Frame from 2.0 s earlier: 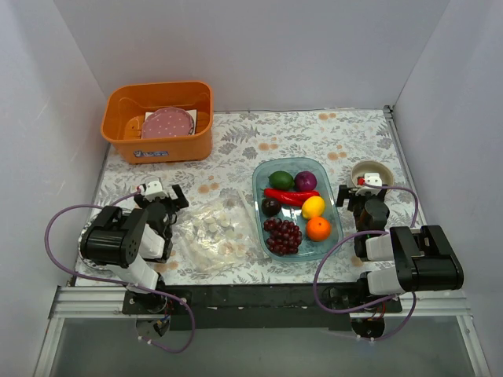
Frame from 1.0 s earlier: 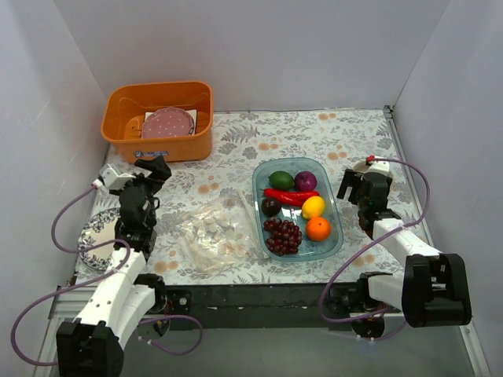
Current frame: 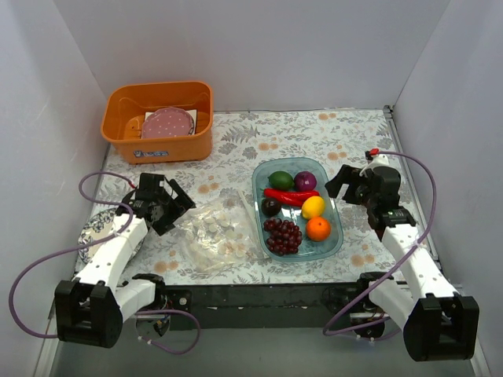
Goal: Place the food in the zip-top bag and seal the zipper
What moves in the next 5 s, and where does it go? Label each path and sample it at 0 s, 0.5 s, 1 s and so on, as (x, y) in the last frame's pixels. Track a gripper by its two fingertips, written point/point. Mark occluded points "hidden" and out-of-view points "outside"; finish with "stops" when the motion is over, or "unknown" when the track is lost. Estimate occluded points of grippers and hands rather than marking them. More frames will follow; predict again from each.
clear zip-top bag: (219, 232) (219, 232) (219, 232) (220, 233) (213, 226) (205, 219) stops
robot's left gripper: (174, 226)/(194, 206) (172, 238)/(190, 215) (165, 236)/(183, 213) (174, 242)/(188, 220) (180, 227)/(180, 226) (169, 196)/(170, 195) (165, 203)/(169, 201) (152, 204)/(177, 189) (157, 199)/(182, 186) (168, 196)/(192, 182) (190, 204)/(216, 194)
robot's right gripper: (327, 184)/(348, 188) (324, 188)/(344, 191) (323, 184)/(343, 188) (321, 186)/(341, 189) (321, 189)/(341, 192) (322, 191)/(341, 194) (321, 192)/(340, 196) (321, 193)/(342, 197) (326, 183)/(347, 192) (325, 186)/(346, 193) (324, 189)/(345, 194)

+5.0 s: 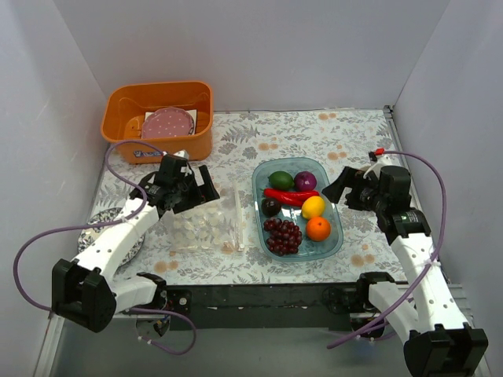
robot's left gripper: (192, 205)/(217, 196) (197, 209)/(222, 200) (215, 217)/(240, 212) (226, 210)/(244, 207) (229, 213)/(237, 211) (233, 205)/(234, 205) (233, 199)/(234, 199) (228, 199)/(230, 199) (226, 204)/(228, 204) (227, 207)/(228, 207) (211, 200)/(213, 199)
robot's right gripper: (324, 190)/(345, 195) (323, 190)/(343, 195) (323, 192)/(341, 196) (322, 192)/(340, 196) (322, 193)/(340, 197) (320, 196)/(337, 199) (312, 193)/(327, 197) (275, 202)/(289, 202) (239, 202)/(252, 200) (234, 202)/(243, 201) (243, 205)/(243, 205)

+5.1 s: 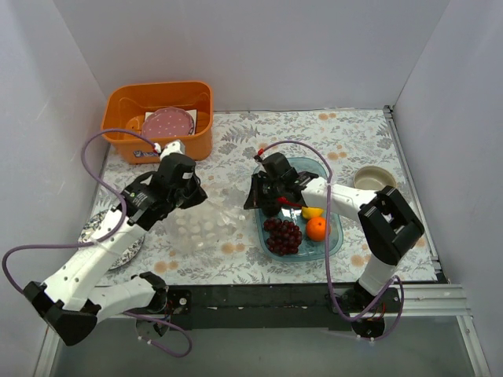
bunch of dark red grapes: (283, 236) (283, 236) (283, 236) (283, 237) (283, 237) (284, 237) (287, 238) (287, 239) (286, 240) (284, 230) (276, 210)
robot's left gripper: (203, 193)/(204, 193) (197, 202)/(198, 201) (204, 200)/(205, 200) (209, 201)/(210, 200) (212, 202)/(213, 202) (213, 203)/(214, 202) stops
robot's right gripper: (245, 207)/(245, 207) (237, 202)/(247, 201) (257, 205)/(276, 198) (275, 230)/(294, 218) (277, 232)/(288, 226) (282, 227)/(282, 227) (276, 228)/(291, 221) (279, 230)/(297, 218) (282, 239)/(287, 234) (281, 228)/(282, 227) (275, 206)/(277, 205)

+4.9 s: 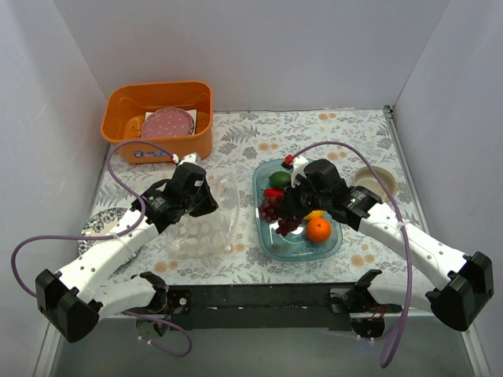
clear zip-top bag: (204, 218) (206, 221) (209, 221) (211, 219) (211, 218) (211, 218) (213, 218) (215, 218) (215, 218) (217, 218) (214, 206)
bunch of dark red grapes: (280, 214) (259, 190) (243, 184) (241, 199) (244, 206) (237, 209) (228, 216) (223, 221) (223, 222) (223, 223) (216, 215)
robot's left gripper: (215, 205)/(217, 205) (218, 208)/(219, 207) (222, 203)/(223, 202) (218, 199)/(219, 198) (212, 196)/(214, 196) (219, 195)/(220, 194) (216, 193)/(217, 193) (213, 195)/(214, 194) (213, 197)/(215, 196) (216, 199)/(217, 198) (216, 202)/(217, 202)
robot's right gripper: (278, 210)/(280, 210) (261, 183)/(262, 182) (244, 178)/(245, 177) (243, 193)/(244, 192) (246, 204)/(247, 203) (230, 201)/(231, 200) (225, 202)/(237, 196) (248, 202)/(265, 197) (250, 208)/(264, 203) (252, 204)/(258, 201) (251, 201)/(251, 201)

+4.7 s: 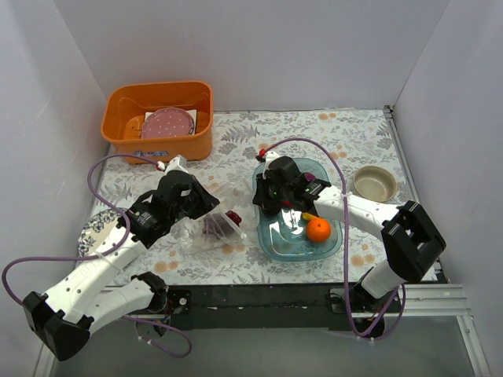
clear zip-top bag: (218, 218) (211, 198) (194, 193) (194, 205) (200, 216) (203, 218) stops
bunch of dark red grapes: (222, 223) (213, 209) (186, 216) (180, 228) (185, 236) stops
orange fruit: (318, 230) (318, 230) (318, 230) (318, 230) (318, 230) (318, 230) (318, 230) (316, 232) (314, 234) (312, 235) (309, 234)
robot's left gripper: (217, 201)/(218, 200) (207, 195)/(208, 195) (169, 184)/(171, 183) (189, 197)/(191, 196) (200, 199)/(202, 199) (205, 197)/(206, 196) (212, 199)/(213, 199) stops
robot's right gripper: (253, 201)/(253, 201) (242, 195)/(242, 195) (215, 176)/(215, 176) (225, 199)/(225, 199) (235, 196)/(249, 193) (290, 209)/(315, 206) (302, 226)/(327, 222) (305, 229)/(325, 226) (302, 233)/(324, 229) (300, 235)/(322, 232) (298, 237)/(319, 233)

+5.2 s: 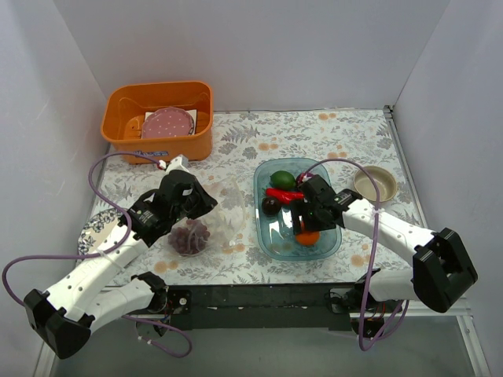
orange fruit: (307, 233) (307, 236) (309, 242) (307, 244) (303, 243) (302, 241) (300, 240) (294, 228) (256, 210) (232, 213) (218, 219)
robot's right gripper: (295, 232)/(316, 229) (285, 222)/(308, 219) (284, 221)/(308, 218) (295, 229)/(320, 226) (293, 241)/(316, 237) (291, 244)/(314, 240) (288, 241)/(309, 238) (284, 230)/(304, 228) (247, 206)/(263, 204) (217, 210)/(234, 207) (226, 202)/(247, 197)

